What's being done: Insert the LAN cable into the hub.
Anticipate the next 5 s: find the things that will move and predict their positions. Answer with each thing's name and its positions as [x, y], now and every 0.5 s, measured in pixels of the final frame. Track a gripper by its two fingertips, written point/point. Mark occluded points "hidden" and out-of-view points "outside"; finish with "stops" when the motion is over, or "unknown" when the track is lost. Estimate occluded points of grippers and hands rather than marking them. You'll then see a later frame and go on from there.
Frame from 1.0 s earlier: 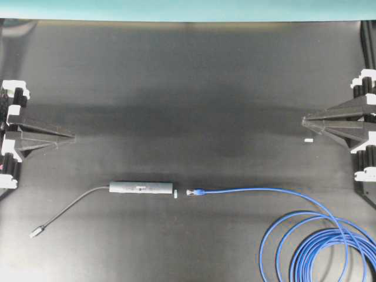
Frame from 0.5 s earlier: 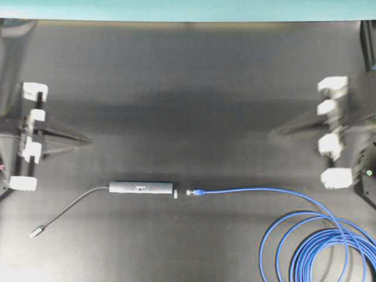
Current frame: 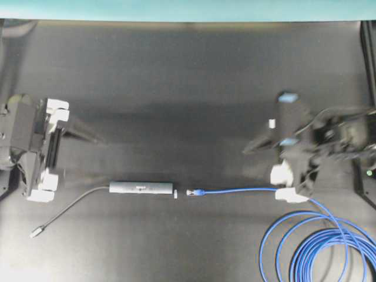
grey USB hub: [140, 188] [140, 188] [140, 188] [140, 188] [139, 189] [130, 192] [130, 189] [130, 189] [133, 187] [137, 183] [138, 184]
robot's left gripper: [117, 139]/[111, 176] [138, 159]/[132, 194] [143, 169]/[139, 200] [149, 170]/[147, 200] [150, 187]/[149, 200] [147, 181]/[145, 195] [149, 179]/[147, 193] [149, 179]/[147, 193] [152, 179]/[151, 193] [155, 175]/[154, 189] [157, 175]/[156, 189]
robot's right gripper: [241, 170]/[241, 145] [229, 194]/[226, 152] [223, 196]/[221, 154] [219, 197]/[218, 155] [220, 198]/[219, 156] [208, 209]/[207, 170] [204, 210]/[203, 176] [198, 199]/[198, 183] [196, 194]/[196, 185] [185, 191]/[186, 182] [182, 189]/[183, 180]

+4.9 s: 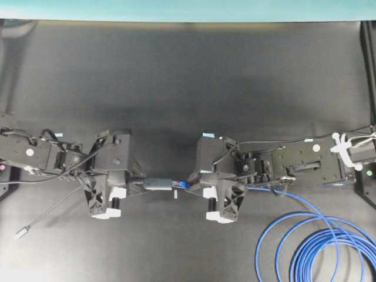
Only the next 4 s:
grey USB hub: [138, 184] [139, 184] [143, 186] [142, 186] [144, 186] [146, 186] [147, 185] [148, 184] [150, 181]
robot's left gripper: [157, 175]/[156, 189] [158, 176]/[157, 190] [163, 177]/[162, 191] [164, 178]/[163, 192] [168, 178]/[166, 192] [171, 176]/[170, 190] [171, 175]/[170, 190] [172, 175]/[171, 189] [170, 173]/[168, 187]
robot's right gripper: [182, 188]/[182, 180] [182, 189]/[182, 180] [182, 192]/[182, 184] [179, 192]/[179, 183] [179, 193]/[179, 184] [177, 191]/[178, 182] [177, 191]/[177, 182] [177, 194]/[177, 176] [197, 199]/[199, 160]

